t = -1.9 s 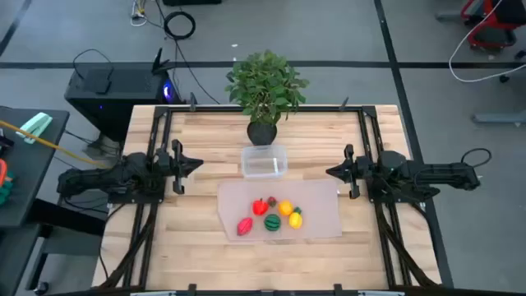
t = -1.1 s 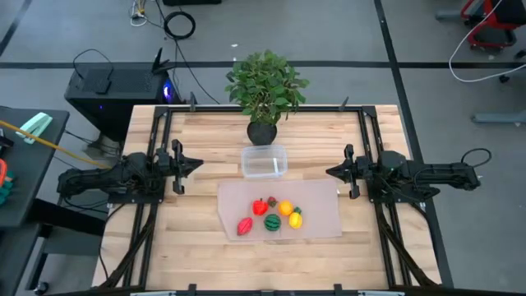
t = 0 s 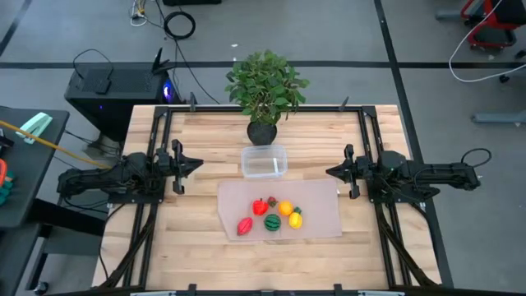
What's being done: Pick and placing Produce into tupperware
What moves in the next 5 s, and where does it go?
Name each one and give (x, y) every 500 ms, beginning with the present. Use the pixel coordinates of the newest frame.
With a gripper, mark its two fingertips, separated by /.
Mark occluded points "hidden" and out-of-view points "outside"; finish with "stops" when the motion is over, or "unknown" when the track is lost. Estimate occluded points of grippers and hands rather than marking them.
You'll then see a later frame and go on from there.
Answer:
robot's left gripper: (203, 161)/(204, 163) (203, 161)/(204, 163) (203, 162)/(204, 163) (203, 161)/(204, 163) (203, 161)/(204, 163) (203, 162)/(204, 163) (203, 161)/(204, 163) (203, 161)/(204, 163) (203, 161)/(203, 163) (180, 146)/(180, 148) (176, 124)/(176, 125)
robot's right gripper: (325, 172)/(325, 171) (325, 172)/(325, 171) (325, 172)/(325, 171) (325, 172)/(325, 171) (325, 172)/(325, 171) (325, 172)/(325, 171) (325, 172)/(325, 171) (325, 172)/(325, 171) (325, 172)/(325, 171) (340, 151)/(340, 150) (357, 107)/(357, 107)

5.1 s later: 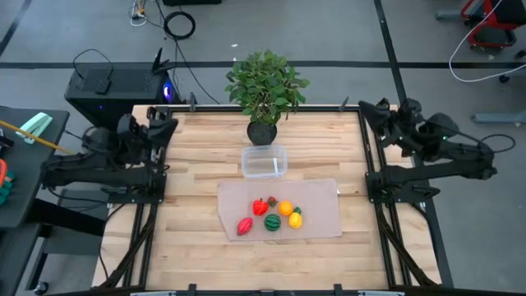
robot's left gripper: (181, 119)/(181, 120) (193, 124)/(192, 127) (216, 158)/(217, 167) (210, 173)/(213, 184) (214, 171)/(216, 182) (215, 171)/(218, 181) (215, 172)/(218, 181) (215, 173)/(218, 183) (214, 177)/(217, 186) stops
robot's right gripper: (356, 103)/(356, 103) (334, 126)/(333, 126) (311, 167)/(310, 163) (311, 200)/(307, 186) (309, 221)/(302, 206) (306, 231)/(295, 217) (305, 230)/(292, 223) (303, 227)/(289, 221) (301, 223)/(287, 217) (303, 224)/(292, 220) (299, 222)/(288, 217)

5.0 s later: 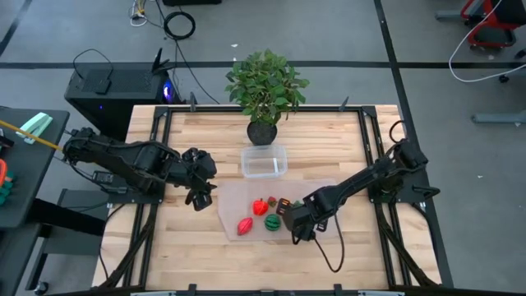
yellow toy pineapple: (294, 212) (275, 205) (254, 176) (246, 159) (246, 155) (253, 161) (261, 158) hidden hidden (268, 163) (267, 161)
robot's right gripper: (298, 222)/(287, 217) (272, 213)/(264, 202) (247, 182)/(245, 168) (236, 171)/(238, 157) (239, 155)/(241, 142) (247, 174)/(250, 162) (255, 158)/(263, 150) (251, 161)/(260, 155) (255, 162)/(264, 155) (259, 162)/(269, 157) (253, 154)/(262, 148)

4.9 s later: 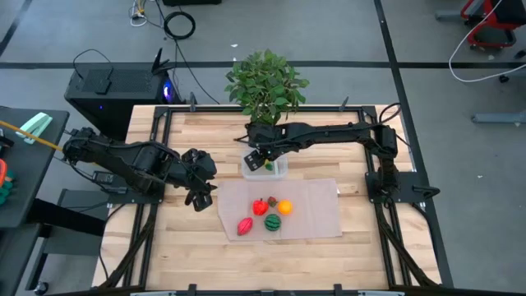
robot's right gripper: (254, 159)/(263, 153) (259, 161)/(269, 155) (262, 164)/(271, 158) (266, 162)/(275, 156) (266, 163)/(275, 155) (265, 165)/(275, 155) (263, 169)/(273, 158) (265, 169)/(272, 157) (272, 192)/(275, 177) (303, 209)/(303, 192) (309, 218)/(308, 202)

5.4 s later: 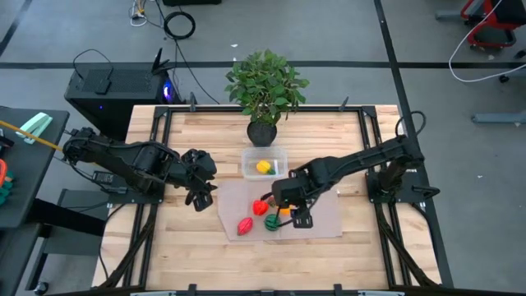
toy orange: (284, 206) (284, 206) (284, 206) (284, 206) (284, 206) (284, 206) (284, 206) (284, 206) (284, 206) (289, 200) (291, 191)
robot's left gripper: (215, 178)/(217, 187) (211, 177)/(213, 186) (211, 176)/(213, 186) (219, 181)/(220, 191) (221, 191)/(222, 200) stops
robot's right gripper: (293, 215)/(292, 201) (286, 214)/(282, 199) (284, 212)/(281, 198) (284, 211)/(281, 198) (283, 209)/(281, 195) (285, 214)/(282, 198) (287, 217)/(286, 201) (286, 216)/(285, 202) (288, 215)/(287, 202) (290, 213)/(289, 200) (292, 200)/(292, 186)

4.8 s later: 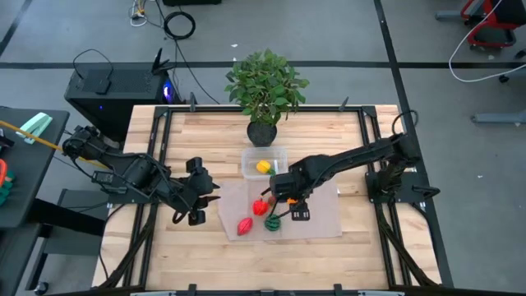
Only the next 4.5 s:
toy orange: (293, 197) (288, 182) (268, 169) (262, 162) (261, 159) (265, 162) (266, 162) (270, 164) (275, 168) (276, 169)
robot's right gripper: (294, 208)/(293, 194) (288, 194)/(288, 180) (269, 182)/(269, 168) (261, 170)/(267, 157) (257, 159)/(267, 151) (263, 164)/(273, 155) (264, 163)/(275, 155) (265, 163)/(276, 154) (264, 165)/(277, 155) (264, 168)/(276, 159)

